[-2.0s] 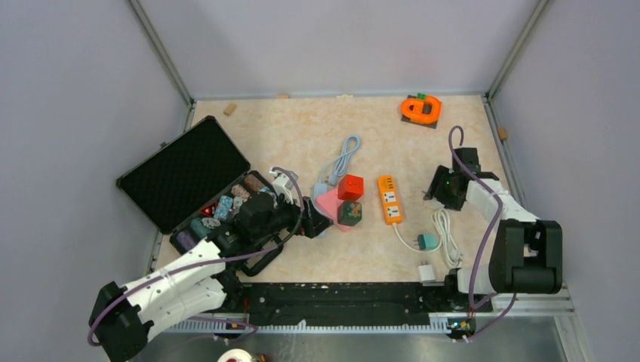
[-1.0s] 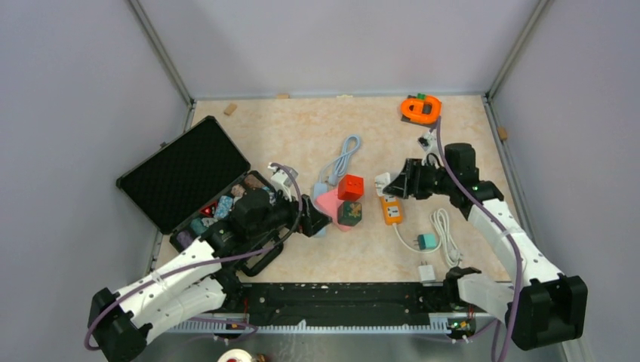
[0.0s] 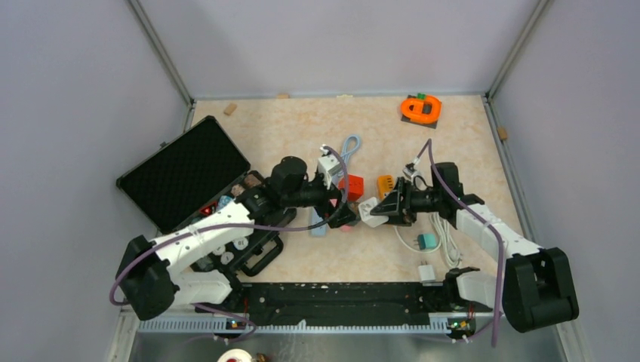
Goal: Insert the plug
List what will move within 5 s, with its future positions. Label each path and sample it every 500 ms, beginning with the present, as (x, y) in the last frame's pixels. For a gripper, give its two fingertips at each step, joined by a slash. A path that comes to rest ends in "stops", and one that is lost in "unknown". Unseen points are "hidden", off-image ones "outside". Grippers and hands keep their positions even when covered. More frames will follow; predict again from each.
white cube adapter: (372, 212) (373, 214) (371, 211) (367, 206) (353, 192) (353, 188) (354, 185) (353, 176) (360, 171) (376, 180) (391, 189)
robot's left gripper: (345, 197)/(359, 217) (359, 204)/(371, 227) (366, 208)/(373, 223) (361, 203)/(371, 213) (339, 191)/(347, 187) (350, 191)/(352, 183) (351, 193)/(353, 184) (349, 194)/(351, 182) (320, 193)/(333, 184) (285, 200)/(310, 197) (279, 206)/(304, 208)
robot's right gripper: (371, 213)/(378, 220) (370, 213)/(375, 220) (369, 215)/(375, 222) (377, 191)/(390, 188) (385, 206)/(400, 179) (369, 210)/(385, 175) (347, 199)/(358, 172) (345, 187)/(354, 168) (357, 174)/(372, 167) (378, 185)/(393, 182) (385, 193)/(401, 191)

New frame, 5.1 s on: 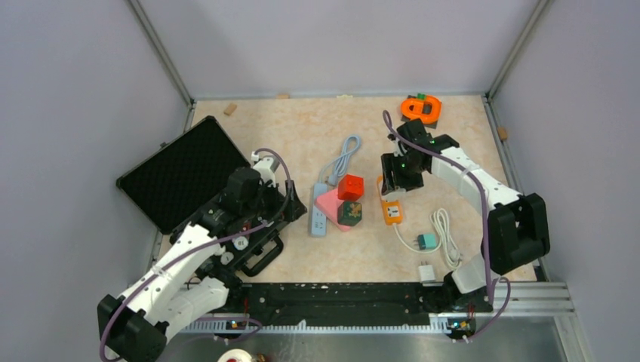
robot's left gripper: (280, 207)/(305, 209) (281, 206)/(305, 209) (281, 206)/(305, 209) (281, 206)/(305, 209) (281, 206)/(305, 209) (281, 206)/(305, 209) (281, 206)/(305, 209) (280, 206)/(305, 209) (282, 205)/(306, 208) (301, 202)/(323, 203) (341, 211)/(362, 218)
robot's right gripper: (386, 192)/(401, 190) (386, 193)/(402, 192) (387, 195)/(403, 193) (388, 198)/(404, 196) (386, 199)/(402, 196) (386, 202)/(402, 199) (384, 204)/(400, 201) (384, 204)/(400, 201) (376, 210)/(402, 205) (381, 197)/(407, 197) (397, 193)/(423, 197)

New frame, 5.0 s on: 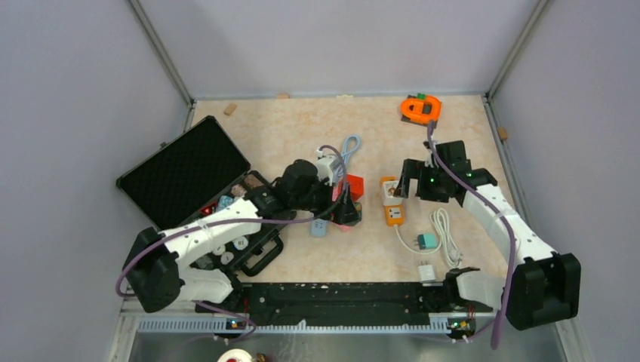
teal plug: (427, 241) (427, 241) (427, 241) hidden hidden (380, 190) (334, 192) (329, 196) (329, 200) (336, 202) (353, 197)
robot's left gripper: (339, 210)/(360, 217) (387, 221)/(406, 240) (418, 228)/(429, 249) (419, 233)/(424, 244) (415, 230)/(421, 242) (383, 192)/(392, 203) (321, 194)/(331, 203) (318, 195)/(327, 205) (319, 197)/(328, 207) (312, 191)/(335, 211) (316, 195)/(339, 211)
robot's right gripper: (396, 193)/(423, 197) (416, 190)/(439, 203) (432, 186)/(451, 205) (432, 185)/(448, 204) (430, 183)/(445, 199) (407, 168)/(424, 177) (351, 183)/(367, 188) (323, 198)/(334, 201) (324, 197)/(326, 197) (331, 199)/(335, 199) (351, 193)/(356, 192)

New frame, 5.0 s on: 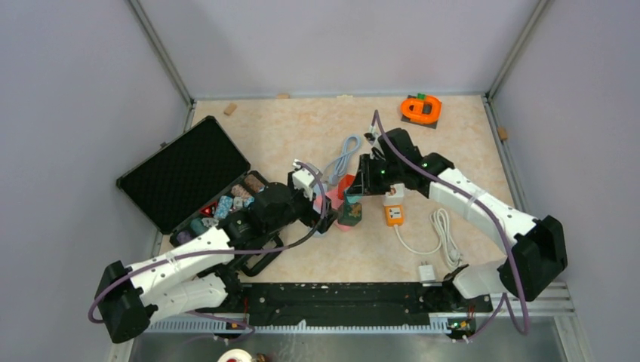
teal plug: (352, 197) (375, 199) (395, 211) (397, 211) (394, 211) (394, 211) hidden hidden (393, 210) stops
robot's left gripper: (317, 195)/(339, 212) (297, 197)/(321, 205) (286, 206)/(312, 211) (288, 201)/(313, 208) (290, 201)/(315, 210) (292, 202)/(316, 210) (293, 201)/(317, 209) (293, 200)/(317, 209) (301, 192)/(324, 202) (362, 228)/(379, 248) (403, 248)/(398, 279)
robot's right gripper: (350, 193)/(355, 193) (377, 192)/(382, 192) (398, 211)/(404, 211) (398, 206)/(403, 206) (393, 208)/(399, 208) (393, 208)/(399, 208) (392, 209)/(397, 209) (391, 209)/(397, 209) (370, 205)/(400, 204) (397, 199)/(421, 210) (422, 194)/(441, 212)

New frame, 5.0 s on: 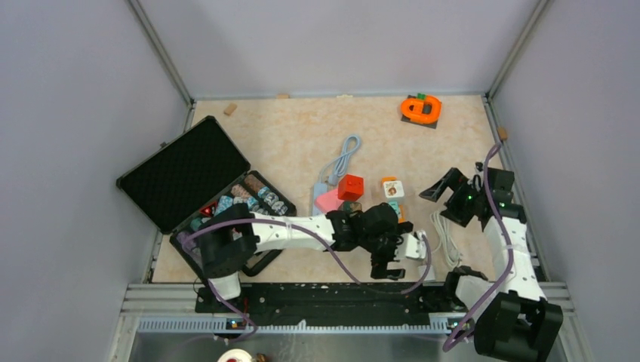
small white charger plug: (427, 272) (427, 272) (427, 272) hidden hidden hidden (427, 272) (427, 272) hidden hidden (344, 185)
robot's left gripper: (403, 248)/(398, 279) (426, 259)/(402, 278) (440, 267)/(416, 274) (431, 280)/(413, 284) (422, 282)/(409, 285) (415, 275)/(389, 292) (428, 259)/(421, 285) (419, 257)/(420, 275) (412, 254)/(414, 268) (390, 207)/(399, 216) (335, 175)/(346, 173)
robot's right gripper: (422, 194)/(441, 212) (423, 191)/(441, 209) (425, 189)/(442, 207) (424, 190)/(442, 207) (424, 191)/(441, 207) (424, 192)/(442, 208) (424, 194)/(442, 209) (425, 192)/(443, 207) (425, 191)/(443, 206) (414, 187)/(435, 198) (372, 187)/(396, 188)

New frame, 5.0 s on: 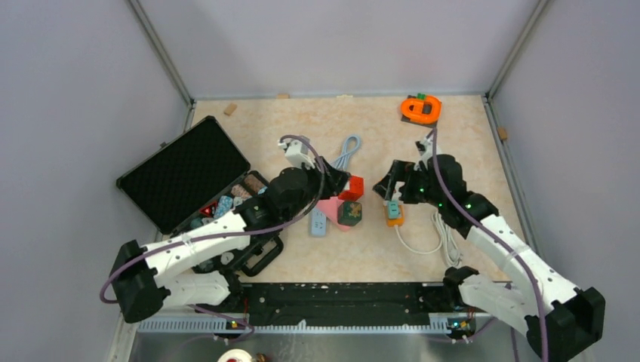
small white charger plug: (345, 185) (321, 179) (310, 180) (308, 180) (308, 179) (321, 181) (330, 196) (326, 213) (323, 221) stops
robot's left gripper: (337, 175)/(348, 174) (313, 178)/(319, 168) (305, 178)/(306, 167) (304, 178)/(305, 166) (302, 179)/(303, 167) (285, 192)/(299, 172) (268, 205)/(292, 194) (266, 210)/(291, 199) (267, 212)/(292, 201) (268, 214)/(293, 203) (276, 220)/(302, 210)
robot's right gripper: (375, 186)/(399, 188) (331, 185)/(355, 178) (308, 189)/(331, 178) (297, 180)/(309, 174) (299, 180)/(307, 177) (318, 182)/(326, 181) (326, 194)/(332, 195) (323, 212)/(329, 213) (319, 218)/(325, 219) stops

